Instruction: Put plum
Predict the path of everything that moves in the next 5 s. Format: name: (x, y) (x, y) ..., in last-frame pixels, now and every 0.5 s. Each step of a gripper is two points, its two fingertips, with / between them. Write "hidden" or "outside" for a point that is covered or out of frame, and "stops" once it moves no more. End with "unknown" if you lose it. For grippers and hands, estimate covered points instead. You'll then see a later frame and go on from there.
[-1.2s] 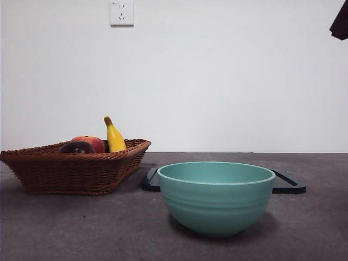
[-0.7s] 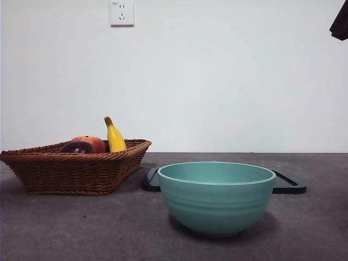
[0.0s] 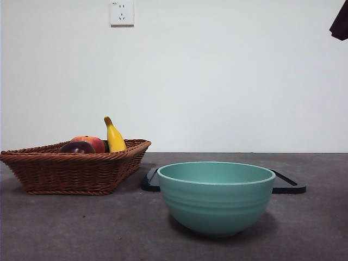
black robot gripper: (337, 38)/(332, 32) (337, 38)/(332, 32) (337, 38)/(332, 32) (337, 38)/(332, 32) (337, 38)/(332, 32) (325, 29)/(321, 23) outside outside outside outside outside

